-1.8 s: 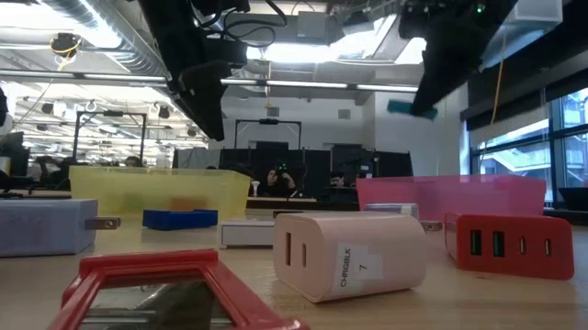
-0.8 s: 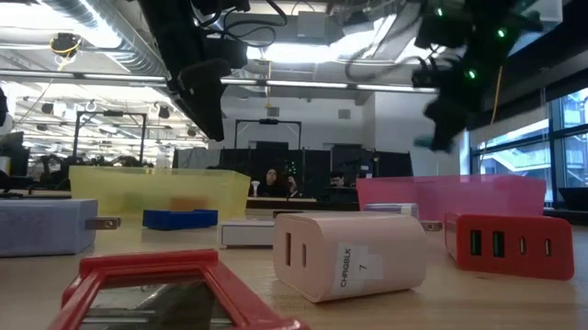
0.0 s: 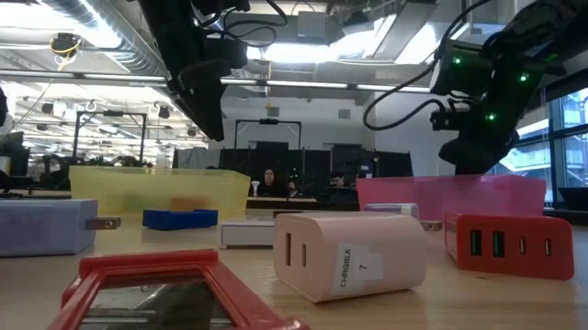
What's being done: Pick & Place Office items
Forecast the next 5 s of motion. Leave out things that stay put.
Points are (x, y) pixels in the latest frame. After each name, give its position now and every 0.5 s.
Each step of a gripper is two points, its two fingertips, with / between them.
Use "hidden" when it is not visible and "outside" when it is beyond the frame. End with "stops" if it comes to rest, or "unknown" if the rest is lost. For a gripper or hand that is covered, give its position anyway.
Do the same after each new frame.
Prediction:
robot's left gripper: (214, 138)/(220, 141) (214, 138)/(220, 141) (214, 138)/(220, 141) (214, 138)/(220, 141) (214, 138)/(220, 141) (214, 138)/(221, 141) (217, 137)/(224, 139) (249, 123)/(260, 121) (276, 104)/(290, 97) (265, 117)/(278, 107) (257, 122)/(269, 113)
robot's right gripper: (455, 193)/(463, 186) (450, 191)/(458, 185) (448, 191)/(458, 185) (448, 191)/(458, 184) (418, 151)/(427, 148) (399, 102)/(405, 100) (384, 77)/(388, 86) (400, 105)/(392, 124) (431, 151)/(395, 159) (370, 149)/(370, 172) (384, 206)/(383, 218)

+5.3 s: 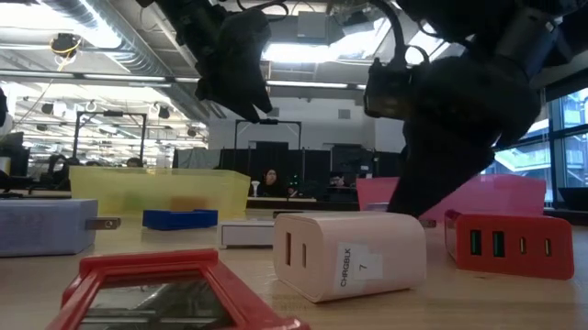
small purple charger: (392, 220) (374, 181) (356, 143) (359, 45) (349, 37) (339, 29) (335, 32) (328, 43) (328, 42) (328, 42) (317, 49)
robot's left gripper: (257, 122)/(269, 113) (258, 122)/(268, 113) (288, 98)/(299, 78) (331, 39)/(341, 7) (327, 53)/(340, 17) (326, 52)/(339, 17) (327, 50)/(339, 15) (325, 55)/(338, 21) (325, 53)/(335, 29) stops
robot's right gripper: (385, 234)/(384, 236) (386, 238)/(383, 236) (355, 156)/(355, 157) (356, 55)/(358, 55) (344, 48)/(346, 45) (336, 41)/(339, 38) (329, 41)/(333, 40) (324, 52)/(328, 50) (324, 53)/(328, 51) (324, 53)/(328, 51) (334, 69)/(342, 61)

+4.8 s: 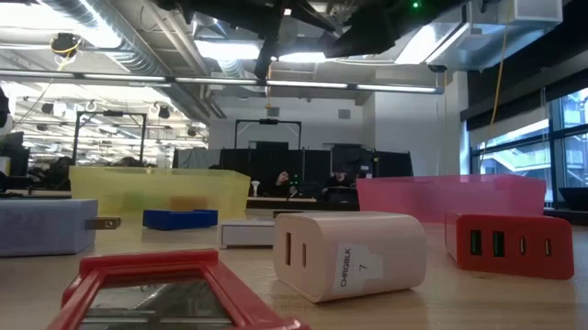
small purple charger: (328, 42) (300, 60) (213, 133) (168, 167) (153, 189) hidden hidden hidden hidden hidden hidden
robot's left gripper: (326, 50)/(334, 32) (302, 73)/(310, 60) (209, 130)/(219, 132) (164, 161)/(174, 166) (150, 172)/(159, 178) (150, 174)/(160, 180) (171, 161)/(183, 168) (233, 146)/(244, 141) (246, 132)/(253, 123) (202, 145)/(217, 134) (188, 199)/(204, 198)
robot's right gripper: (324, 56)/(331, 53) (355, 86)/(359, 79) (368, 103)/(370, 100) stops

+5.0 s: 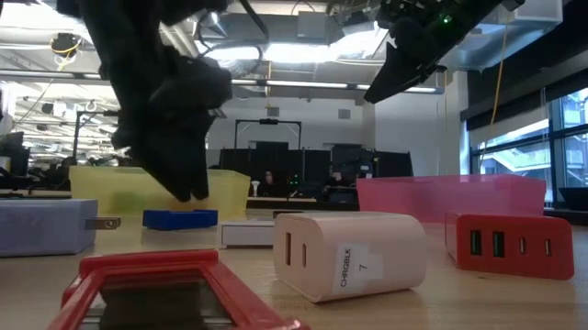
blue flat block: (180, 219) (180, 219) (180, 219) (186, 217) (267, 143) (289, 89) (306, 59) (320, 46) (330, 53) (336, 74) (343, 95)
robot's left gripper: (188, 199)/(204, 198) (188, 203)/(210, 202) (179, 226)/(200, 234) (182, 228)/(193, 234) (273, 146)/(286, 147) (293, 70)/(303, 80) (299, 59)/(309, 71) (312, 42)/(324, 54) (325, 34)/(336, 46) (326, 42)/(338, 53) (311, 36)/(328, 52)
robot's right gripper: (365, 100)/(370, 102) (365, 100)/(370, 102) (365, 100)/(370, 102) (365, 100)/(370, 102) (365, 100)/(370, 102) (352, 85)/(363, 95) (340, 63)/(353, 85) (328, 29)/(337, 61) (327, 30)/(333, 51) (329, 39)/(331, 47) (345, 86)/(348, 92)

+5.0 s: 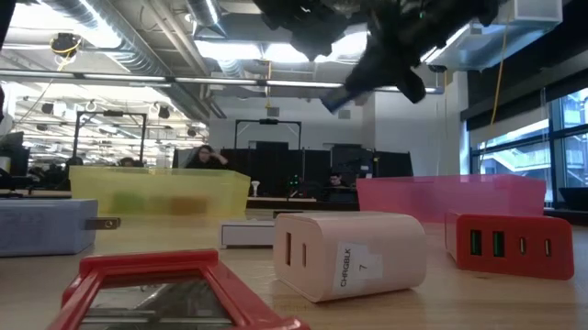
blue flat block: (343, 95) (386, 141) (416, 177) hidden hidden hidden hidden hidden hidden hidden hidden
robot's left gripper: (311, 36)/(328, 52) (300, 49)/(319, 64) (299, 67)/(317, 79) (299, 68)/(316, 81) (300, 70)/(317, 82) (260, 134)/(265, 145) (124, 177)/(78, 174) (94, 194)/(24, 193) (84, 204)/(4, 200) (116, 214)/(54, 222) (115, 212)/(71, 223)
robot's right gripper: (345, 86)/(348, 92) (391, 138)/(395, 139) (415, 170)/(421, 170) (427, 184)/(432, 185) (414, 179)/(423, 181) (387, 131)/(397, 138) (368, 109)/(377, 116) (365, 106)/(374, 114) stops

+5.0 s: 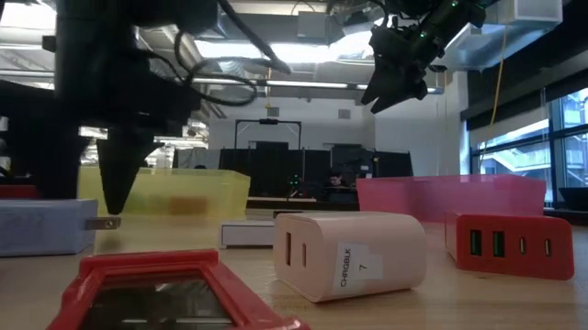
red rectangular block: (32, 204) (32, 204) (33, 204) (60, 197) (180, 152) (247, 47) (314, 6) (337, 0) (337, 4) (341, 7) (346, 8)
robot's left gripper: (115, 212)/(71, 223) (60, 204)/(47, 211) (45, 205)/(33, 213) (57, 207)/(55, 209) (218, 144)/(220, 144) (260, 21)/(265, 20) outside outside outside outside outside
robot's right gripper: (362, 103)/(371, 112) (362, 103)/(371, 112) (362, 104)/(371, 112) (362, 104)/(371, 112) (362, 104)/(371, 112) (335, 78)/(337, 90) (338, 29)/(329, 47) (349, 6)/(333, 33) (356, 31)/(340, 60) outside/(336, 29) (342, 6)/(332, 36)

